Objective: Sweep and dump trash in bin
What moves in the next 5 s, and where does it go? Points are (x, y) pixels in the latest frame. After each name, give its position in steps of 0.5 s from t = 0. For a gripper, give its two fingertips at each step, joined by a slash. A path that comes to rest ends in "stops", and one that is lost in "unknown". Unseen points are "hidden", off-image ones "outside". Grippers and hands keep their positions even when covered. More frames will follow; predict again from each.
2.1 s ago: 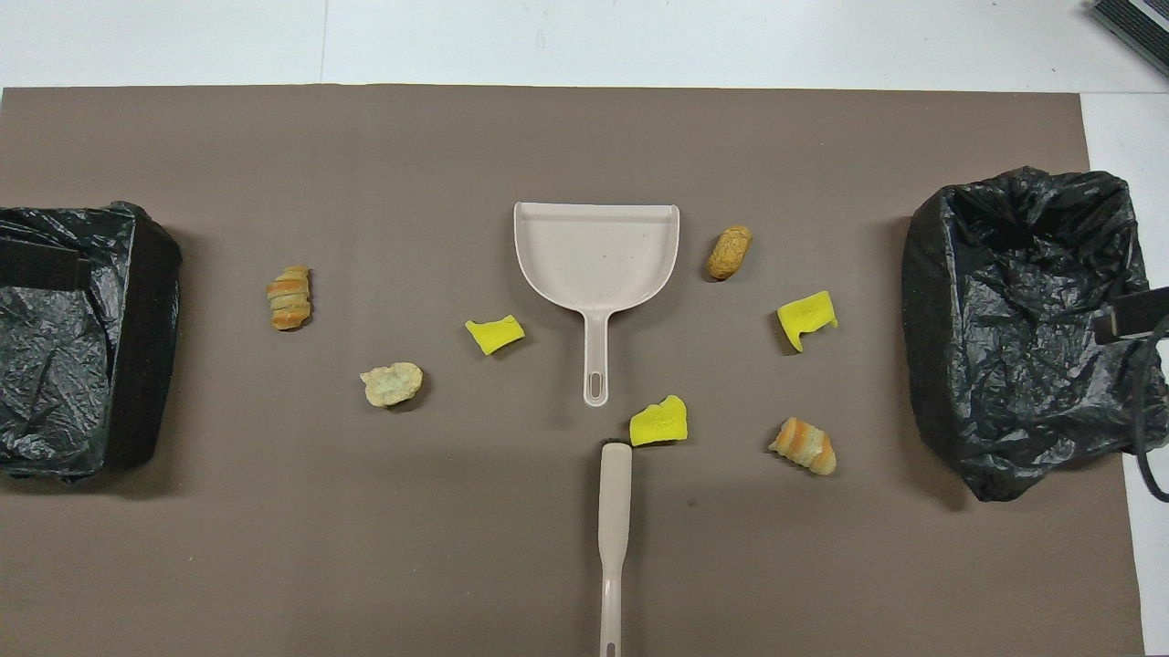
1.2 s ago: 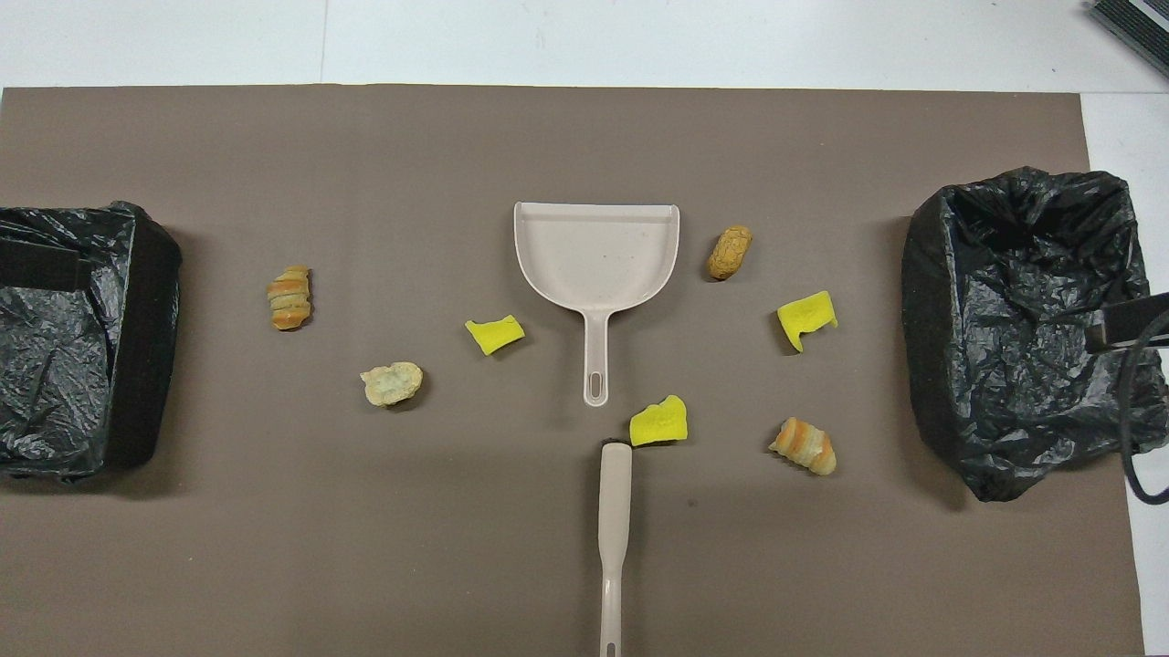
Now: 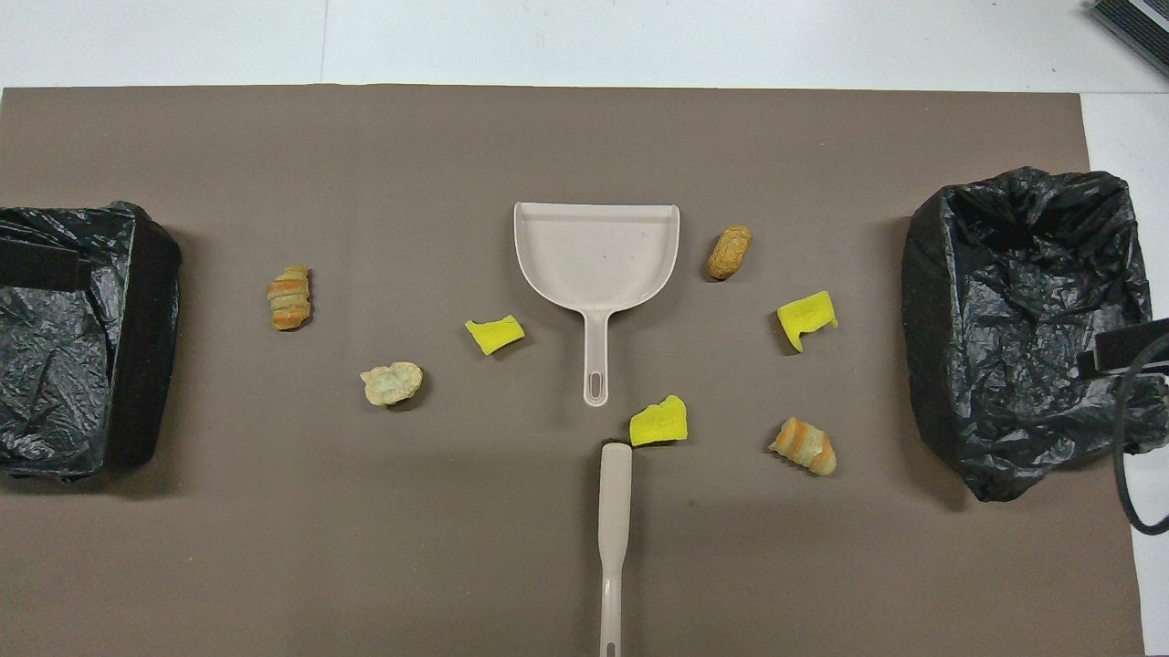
beige hand brush: (614, 544) (614, 544) (614, 544) (614, 544) (614, 544) (614, 544) (614, 544) (615, 541) (558, 523) (466, 498) (354, 430)
yellow sponge scrap: (659, 422) (659, 422) (659, 422) (659, 422) hidden hidden (663, 421) (680, 419) stops
left gripper: (88, 263)/(84, 279) (88, 263)/(84, 279) (105, 266)/(102, 282) (180, 307)/(176, 323) (379, 458)/(394, 468) (593, 636)/(634, 636) (600, 615)/(621, 616) (593, 608)/(613, 612) (540, 588)/(560, 590) (458, 559)/(478, 560) (347, 481)/(367, 481)
right gripper: (1078, 352)/(1081, 372) (1046, 366)/(1050, 386) (970, 352)/(973, 372) (879, 351)/(882, 371) (726, 327)/(739, 342) (587, 295)/(617, 301) (577, 350)/(616, 350) (584, 366)/(609, 366) stops

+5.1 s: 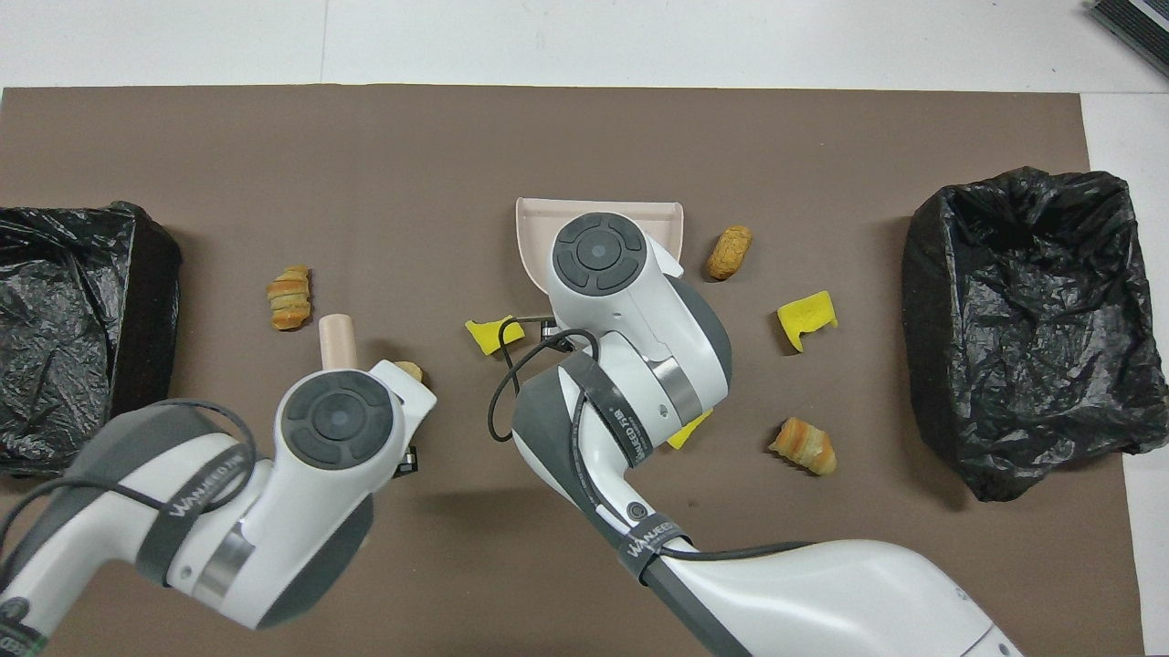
beige dustpan: (599, 266) (606, 256) (584, 281) (598, 312) (617, 377) (599, 383) (582, 376) (573, 368) (582, 367) (581, 373) (579, 384)
beige hand brush: (342, 422) (243, 344) (245, 351) (272, 360) (350, 383) (374, 381) (397, 382) (504, 391) (462, 428) (451, 437) (468, 474)
striped croissant piece: (289, 297) (289, 297) (290, 298) (307, 300) (384, 321) (411, 324) (441, 330) (548, 358) (570, 365) (568, 373) (562, 386)
pale bread piece: (391, 383) (391, 383) (391, 383) (391, 383) (400, 385) (418, 391) (431, 398) hidden hidden (487, 430) (501, 421)
small yellow sponge scrap: (495, 334) (495, 334) (495, 334) (495, 334) (495, 334) (494, 334) (490, 337) (576, 363) (597, 370) (595, 378) hidden
left gripper: (334, 471)/(354, 471) (236, 388)/(256, 388) (235, 391)/(256, 391) (261, 400)/(282, 400) (339, 423)/(359, 423) (359, 423)/(379, 425) (378, 424)/(398, 428) (486, 436)/(506, 440) (456, 472)/(476, 470) (449, 483)/(469, 479) (472, 522)/(492, 516)
right gripper: (588, 358)/(608, 358) (632, 342)/(652, 335) (658, 347)/(672, 332) (687, 350)/(695, 331) (710, 385)/(710, 365) (692, 390)/(692, 370) (675, 385)/(675, 365) (669, 375)/(669, 355) (674, 372)/(674, 352) (670, 374)/(668, 354) (668, 376)/(665, 356)

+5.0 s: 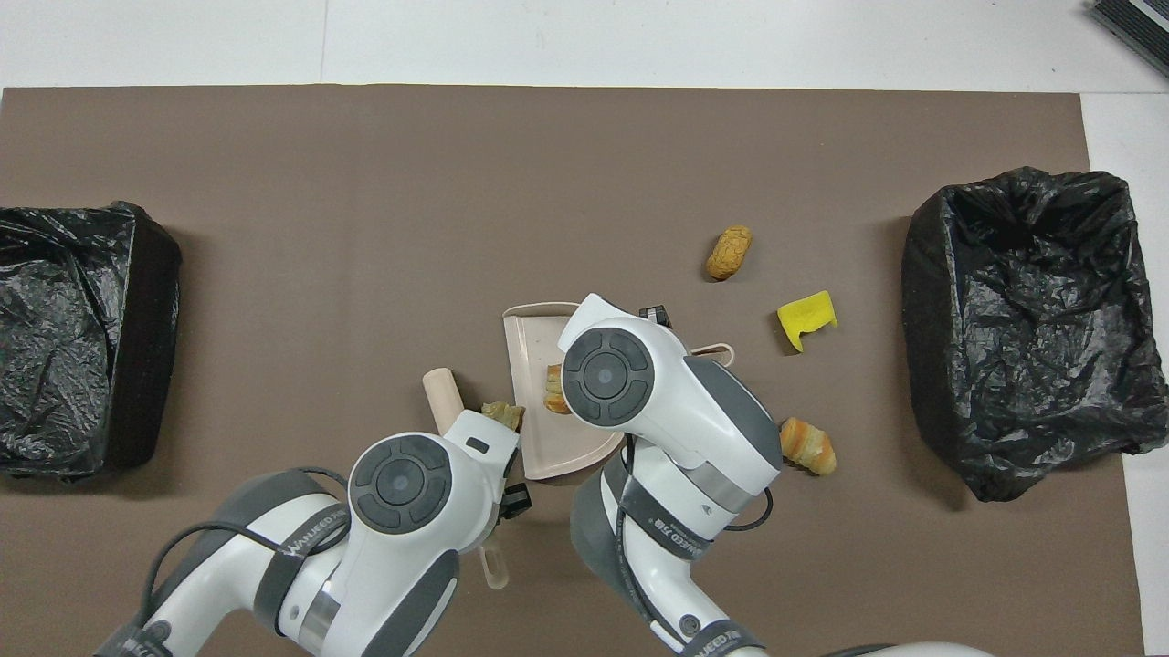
beige dustpan: (579, 385) (568, 369) (593, 333) (605, 295) (694, 297) (817, 302) (975, 319) (1111, 346) (1163, 358) (1162, 357) (1148, 345)
beige hand brush: (466, 474) (524, 467) (532, 467) (512, 471) (536, 530) (556, 578) stops
striped croissant piece: (563, 387) (557, 366) (582, 321) (602, 284) (687, 284) (803, 287) (952, 301) (1087, 322) (1101, 334) (1054, 336) (1054, 336)
pale bread piece: (499, 422) (546, 406) (560, 379) (571, 347) (665, 351) (787, 357) (937, 371) (1045, 384) (1062, 387) stops
small yellow sponge scrap: hidden hidden (617, 335) (636, 302) (728, 296) (849, 296) (1002, 311) (1094, 325) hidden (1107, 336) hidden
left gripper: (469, 522)/(490, 516) (522, 515)/(542, 511) (530, 517)/(550, 513) (514, 524)/(534, 519) (537, 590)/(557, 586) (554, 645)/(574, 643) (554, 645)/(574, 643) (548, 620)/(578, 617) (464, 467)/(487, 473) (276, 303)/(275, 321) (164, 270)/(161, 289)
right gripper: (669, 376)/(665, 356) (663, 369)/(660, 349) (688, 354)/(690, 334) (708, 322)/(711, 302) (812, 304)/(811, 284) (954, 295)/(952, 275) (1036, 296)/(1034, 276) outside outside outside outside

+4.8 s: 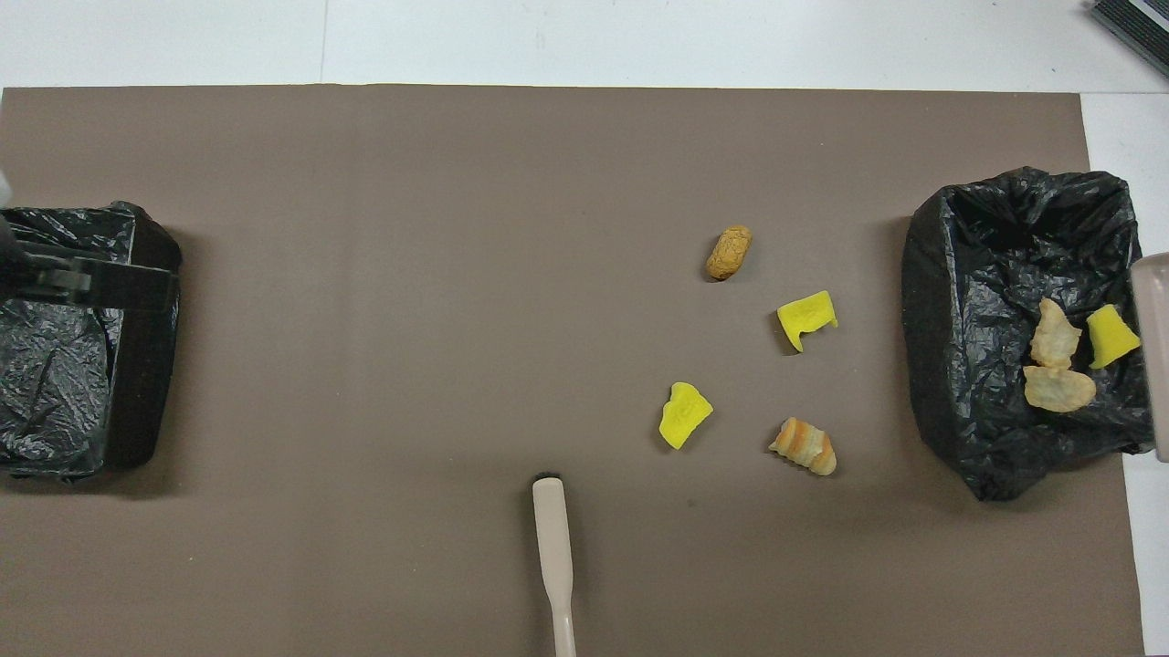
beige dustpan: (1160, 358) (1083, 320) (857, 254) (786, 243) (670, 246) (610, 248) stops
left gripper: (177, 281)/(175, 299) (154, 265)/(150, 284) (140, 268)/(136, 286) (139, 268)/(135, 287) (141, 268)/(137, 287) (142, 272)/(139, 290) (145, 272)/(141, 290) (187, 270)/(182, 290) (315, 278)/(312, 301) (476, 290)/(478, 317) (569, 320)/(594, 337)
right gripper: outside outside (937, 308)/(948, 290) (861, 318)/(876, 304) (694, 341)/(714, 335) (592, 341)/(615, 343) (582, 347)/(623, 352) (544, 546)/(587, 547) (537, 617)/(580, 616) (542, 637)/(583, 635) (549, 646)/(578, 643)

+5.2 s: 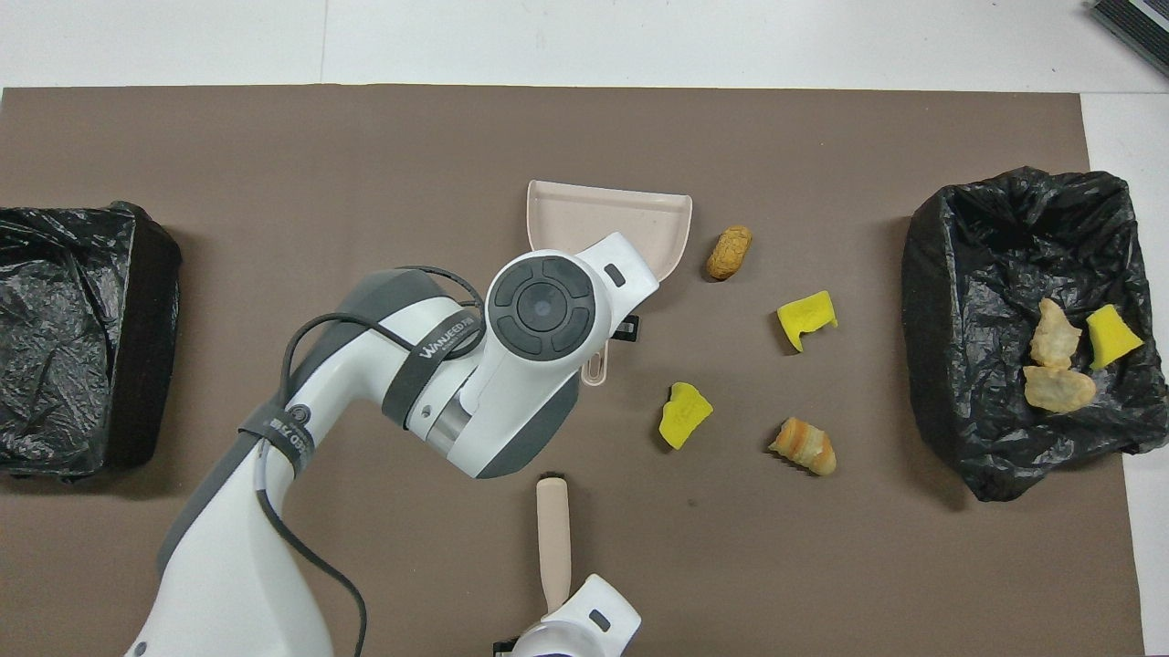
beige dustpan: (606, 248) (606, 248) (605, 246) (593, 233) (545, 204) (524, 225) (512, 251) (514, 282) (511, 300) stops
beige hand brush: (557, 577) (590, 582) (662, 554) (757, 502) (873, 399) (853, 366) (800, 331) (673, 332) (579, 325) (645, 333) (711, 365)
notched yellow sponge scrap: (806, 318) (806, 318) (806, 318) (806, 318) (806, 318) (791, 316) (754, 311) (638, 327) (554, 355) (541, 336) (541, 334)
brown nugget: (729, 252) (729, 252) (729, 252) (729, 252) (729, 252) (729, 252) (729, 252) (622, 272) (518, 274) (511, 282) (503, 278)
left gripper: (577, 339)/(619, 347) (588, 348)/(609, 350) (587, 346)/(607, 347) (568, 328)/(587, 332) (482, 278)/(499, 290) (439, 281)/(452, 297) (422, 291)/(432, 309) (421, 312)/(429, 331) (416, 325)/(423, 343) stops
right gripper: (553, 644)/(574, 642) (583, 641)/(603, 641) (649, 610)/(669, 612) (742, 553)/(762, 557) (860, 439)/(880, 440) (842, 403)/(862, 403) (799, 371)/(820, 367) (678, 372)/(698, 365) (588, 371)/(608, 364) (653, 381)/(673, 373) (717, 411)/(737, 405)

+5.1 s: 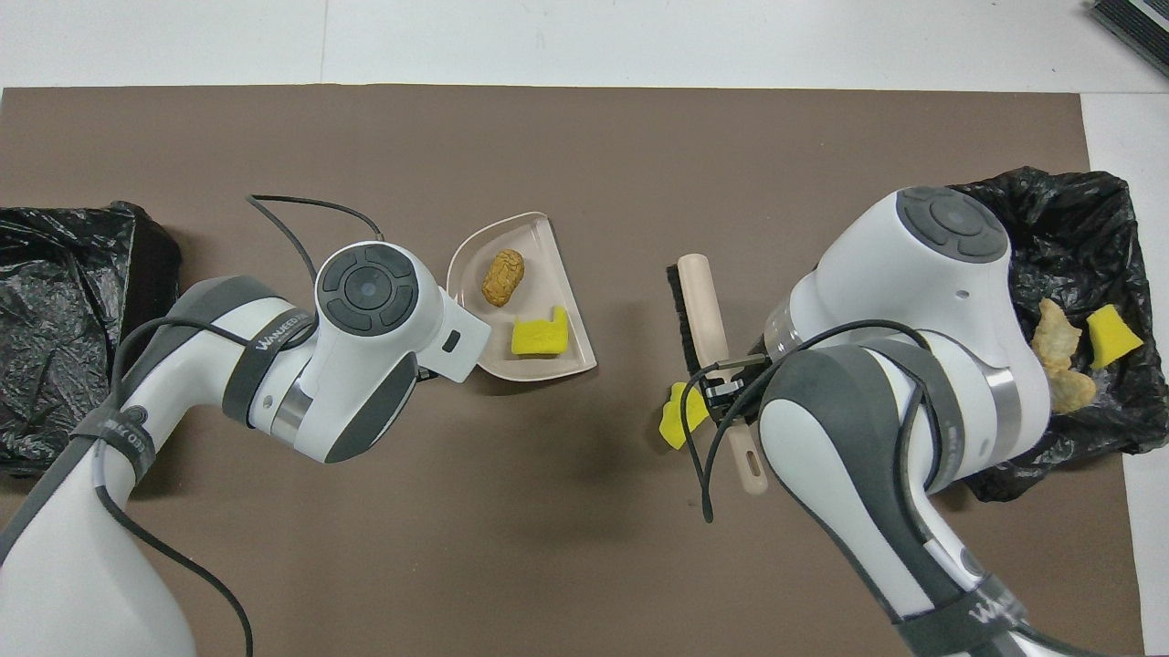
beige hand brush: (718, 369) (826, 479) (877, 555) (824, 537) (718, 483) (695, 454) (661, 398) (655, 349) (648, 335) (621, 354) (580, 357)
yellow sponge scrap: (685, 416) (685, 416) (685, 416) (684, 416) (683, 416) (676, 411) (641, 366) (626, 341) (617, 329) (593, 332) (545, 335)
notched yellow sponge scrap: (541, 334) (540, 335) (539, 336) (538, 336) (535, 338) (533, 338) (532, 339) (528, 342) (524, 345) (513, 343) (493, 340)
brown nugget: (502, 277) (503, 279) (502, 279) (502, 279) (500, 279) (499, 279) (499, 281) (496, 282) (493, 283) (488, 282) (478, 281)
orange-striped croissant piece: hidden hidden (804, 445) (776, 426) (717, 384) (697, 359) (666, 315) (643, 287) (620, 273) (586, 277) (534, 280)
right gripper: (723, 414)/(743, 409) (824, 520)/(844, 517) (869, 595)/(889, 594) (809, 572)/(828, 575) (692, 506)/(710, 517) (666, 480)/(684, 490) (633, 423)/(652, 434) (634, 381)/(653, 388) (635, 369)/(655, 371) (611, 387)/(631, 387) (571, 390)/(591, 390)

